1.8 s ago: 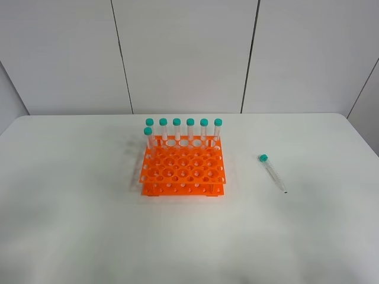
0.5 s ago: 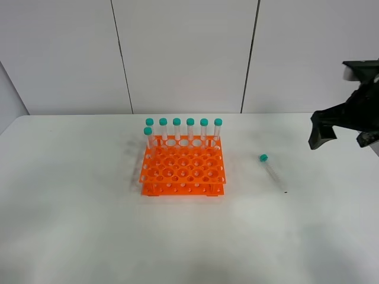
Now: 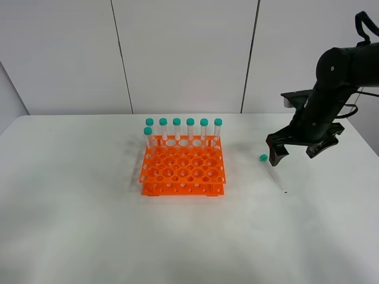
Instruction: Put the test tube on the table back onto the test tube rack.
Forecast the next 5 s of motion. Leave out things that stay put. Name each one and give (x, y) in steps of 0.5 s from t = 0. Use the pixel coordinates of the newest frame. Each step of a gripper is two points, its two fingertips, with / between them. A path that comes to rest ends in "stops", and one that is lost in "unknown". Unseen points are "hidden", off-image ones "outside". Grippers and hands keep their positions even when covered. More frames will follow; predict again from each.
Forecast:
clear test tube with teal cap: (273, 172) (273, 172) (273, 172) (273, 172) (273, 172) (273, 172) (273, 172) (273, 172) (274, 172) (280, 151) (300, 148)
right gripper: (273, 165)/(310, 157) (264, 168)/(300, 161) (262, 173)/(296, 167) (260, 179)/(293, 173) (259, 179)/(293, 174) (264, 180)/(297, 174) (265, 180)/(298, 174) (263, 185)/(296, 177) (271, 182)/(285, 179) (280, 162)/(289, 160) (299, 161)/(307, 159)

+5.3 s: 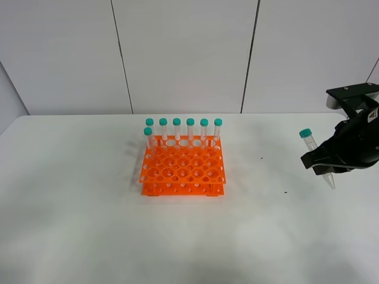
clear test tube with teal cap: (318, 159) (262, 141) (203, 166) (194, 162) stops
left gripper: outside outside outside outside outside outside (180, 114)/(159, 128) (195, 123)/(174, 137) (200, 126)/(179, 141) (197, 127)/(179, 140) (194, 128)/(180, 139)
right gripper: (316, 172)/(324, 170) (261, 153)/(269, 154) (205, 181)/(212, 175) (195, 176)/(202, 168) (195, 175)/(202, 167) (195, 174)/(202, 166) stops

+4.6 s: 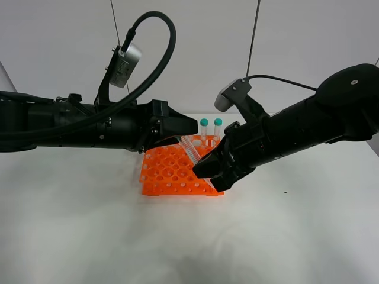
left gripper: (197, 127)/(179, 140) (194, 128)/(180, 138) (192, 131)/(180, 138) stops
right gripper: (194, 172)/(201, 165) (194, 172)/(201, 165) (194, 173)/(202, 166) (186, 179)/(207, 163) (205, 169)/(228, 154) (235, 155)/(261, 143) (279, 148)/(322, 140) (306, 155)/(353, 151) (330, 181)/(373, 181) (349, 228)/(378, 228) outside

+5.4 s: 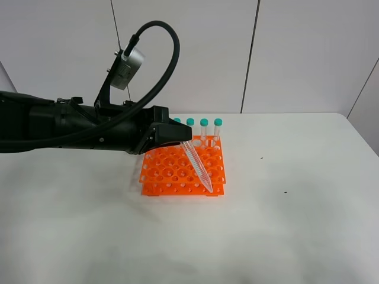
clear test tube with teal cap: (195, 162) (194, 161) (187, 145) (163, 129) (155, 125) (172, 131) (168, 128) (164, 129) (164, 129) (164, 134) (163, 140)
left gripper: (191, 134)/(181, 141) (191, 133)/(180, 140) (180, 116)/(170, 123) (159, 107)/(153, 105) (158, 120)/(157, 100) (186, 137)/(181, 112) (182, 123)/(174, 111) (179, 121)/(170, 112) (179, 121)/(170, 112) (179, 126)/(169, 116) (179, 131)/(169, 121)

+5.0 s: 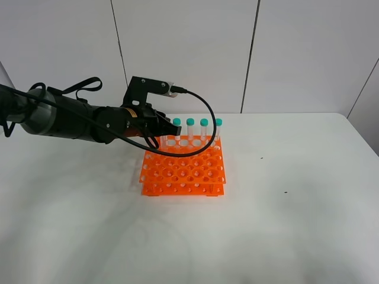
clear test tube with teal cap: (163, 139) (163, 142) (164, 145) stops
left gripper: (179, 131)/(169, 121) (179, 134)/(169, 123) (180, 137)/(170, 127) (180, 139)/(170, 128) (180, 138)/(169, 125) (178, 118)/(170, 109) (167, 122)/(162, 109) (137, 135)/(112, 131) (96, 140)/(67, 139) (49, 170)/(25, 171) (12, 220)/(0, 221)

